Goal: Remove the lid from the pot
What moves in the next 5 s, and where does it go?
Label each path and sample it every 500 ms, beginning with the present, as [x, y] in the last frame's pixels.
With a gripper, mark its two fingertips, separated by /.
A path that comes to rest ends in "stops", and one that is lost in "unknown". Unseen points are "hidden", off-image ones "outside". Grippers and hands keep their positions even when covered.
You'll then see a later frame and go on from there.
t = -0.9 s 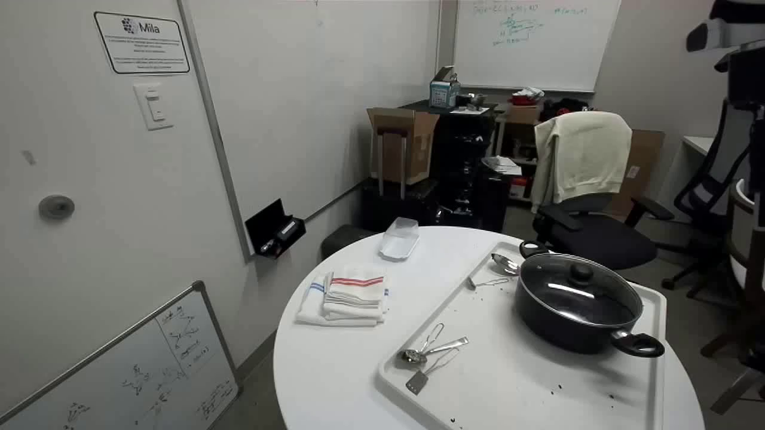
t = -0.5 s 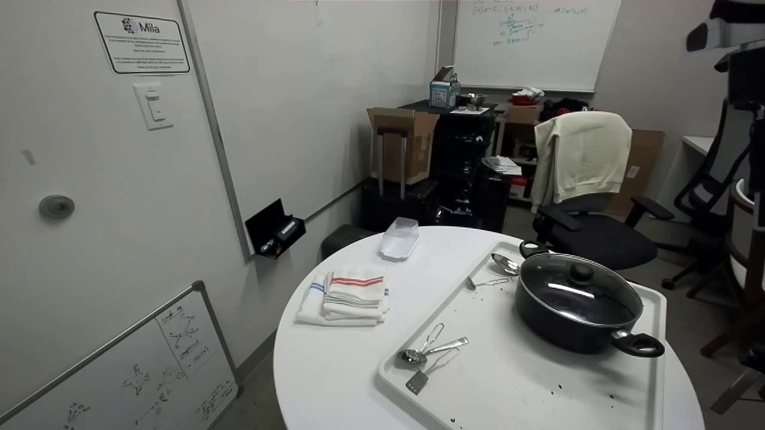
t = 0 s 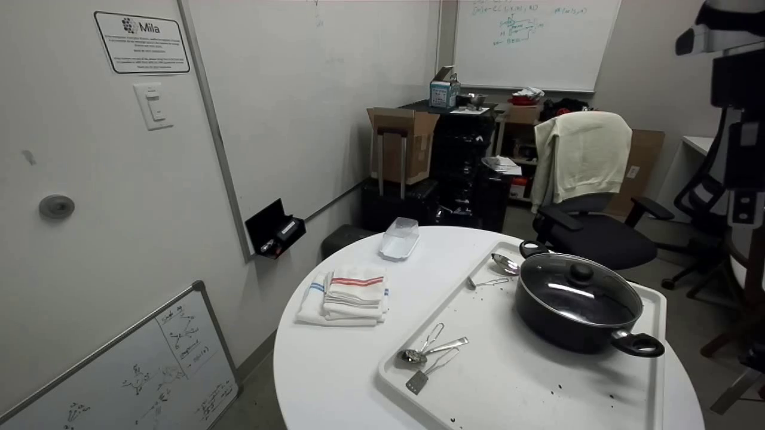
gripper: [754, 197]/[737, 224] [677, 201]/[649, 220] [628, 209]/[598, 222] [606, 222]/[576, 233] [597, 237]/[568, 247] [600, 252]/[571, 263] [600, 261]/[572, 272] [594, 268]/[575, 276] [589, 270]/[576, 276] [592, 266]/[579, 273] [596, 262]/[585, 271]

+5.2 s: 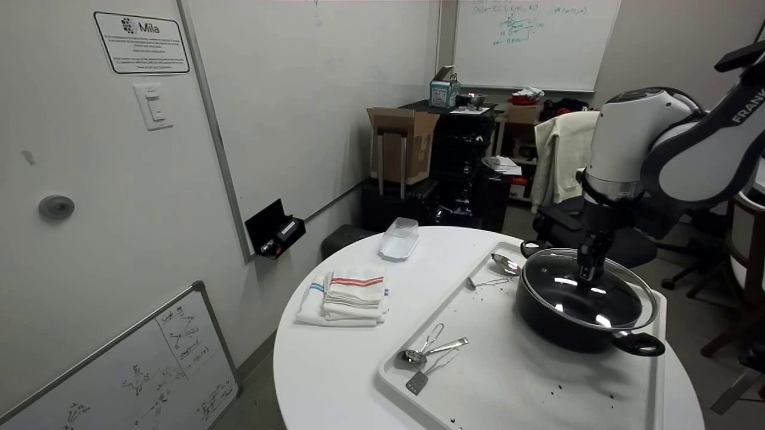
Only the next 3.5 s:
glass pot lid with black knob: [591, 289] [579, 306] [565, 335] [546, 356] [527, 367] [521, 377] [524, 384] [527, 387]
gripper: [595, 266]/[585, 276] [582, 281]/[574, 295] [569, 306]/[563, 325] [549, 328]/[544, 350] [529, 335]/[522, 356] [524, 348]/[516, 367] [528, 356]/[522, 375] [533, 347]/[524, 373]

